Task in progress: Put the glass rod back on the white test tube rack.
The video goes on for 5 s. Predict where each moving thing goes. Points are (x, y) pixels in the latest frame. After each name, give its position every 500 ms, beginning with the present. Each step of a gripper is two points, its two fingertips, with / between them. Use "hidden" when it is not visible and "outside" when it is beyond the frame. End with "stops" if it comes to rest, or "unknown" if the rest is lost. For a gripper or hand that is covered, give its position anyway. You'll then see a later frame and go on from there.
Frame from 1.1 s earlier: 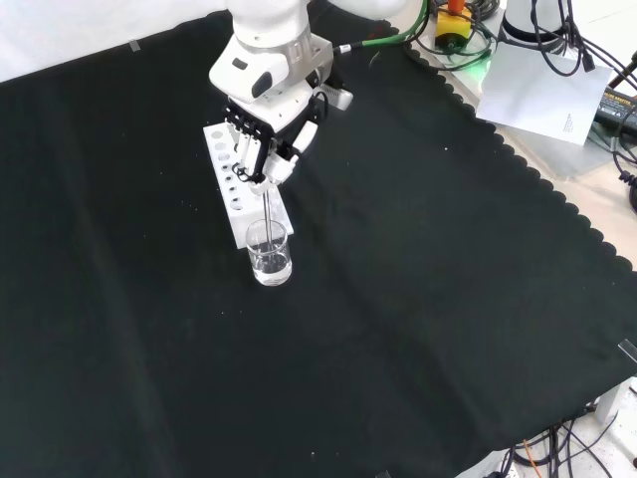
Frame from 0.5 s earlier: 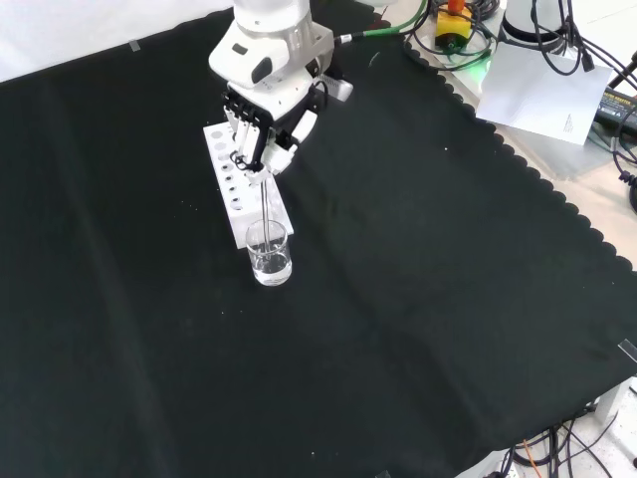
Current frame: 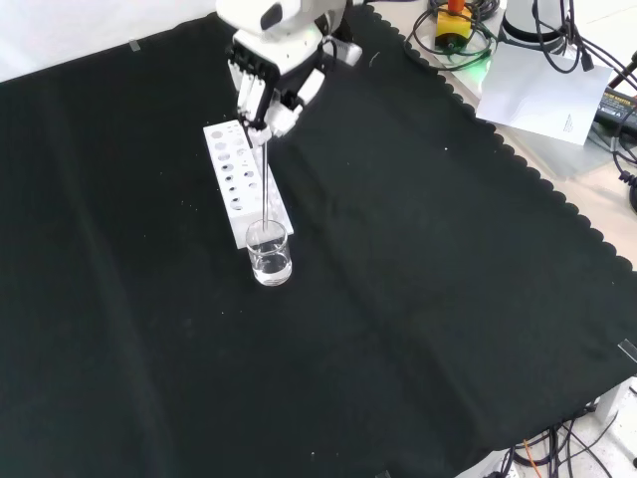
glass rod: (265, 180) (251, 130) (248, 104) (248, 85) (246, 89) (242, 95) (239, 104) (240, 114) (240, 120) stops
robot gripper: (259, 138)/(275, 128) (246, 81)/(262, 75) (242, 56)/(258, 51) (239, 39)/(256, 35) (236, 46)/(253, 41) (231, 55)/(248, 50) (227, 68)/(244, 63) (228, 81)/(245, 76) (230, 90)/(247, 84) (227, 92)/(244, 87) (225, 94)/(241, 89)

